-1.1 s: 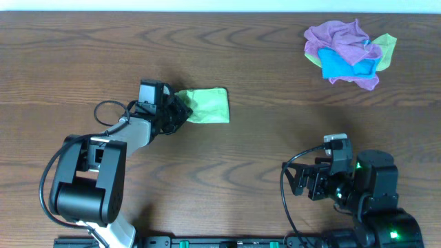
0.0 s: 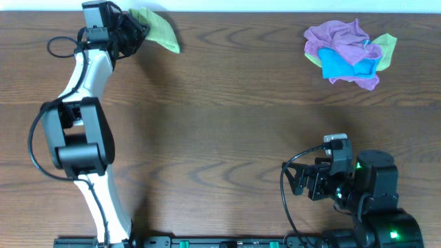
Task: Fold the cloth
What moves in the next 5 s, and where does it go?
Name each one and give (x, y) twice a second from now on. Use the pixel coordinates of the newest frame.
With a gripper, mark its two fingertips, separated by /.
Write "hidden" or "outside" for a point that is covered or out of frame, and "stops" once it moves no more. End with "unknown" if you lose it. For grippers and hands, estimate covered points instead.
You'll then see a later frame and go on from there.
folded green cloth: (156, 29) (147, 47) (144, 48) stops
robot's left gripper: (150, 31)/(150, 31) (138, 53)/(139, 53) (125, 63)/(134, 51) (117, 74)/(135, 58) (117, 68)/(143, 56) (117, 74)/(147, 64) (130, 93)/(161, 87) (115, 133)/(147, 129) (111, 159)/(144, 157) (112, 170)/(145, 169) (114, 174)/(146, 174)

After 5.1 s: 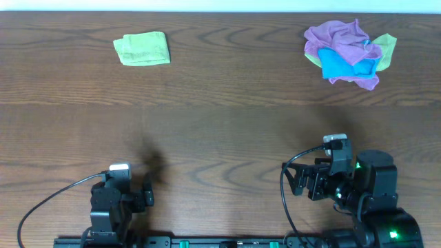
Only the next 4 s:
robot's right gripper: (283, 165)/(313, 161) (283, 165)/(313, 161) (288, 164)/(319, 159) (293, 177)/(327, 166) (298, 178)/(332, 170) (306, 174)/(341, 171) stops

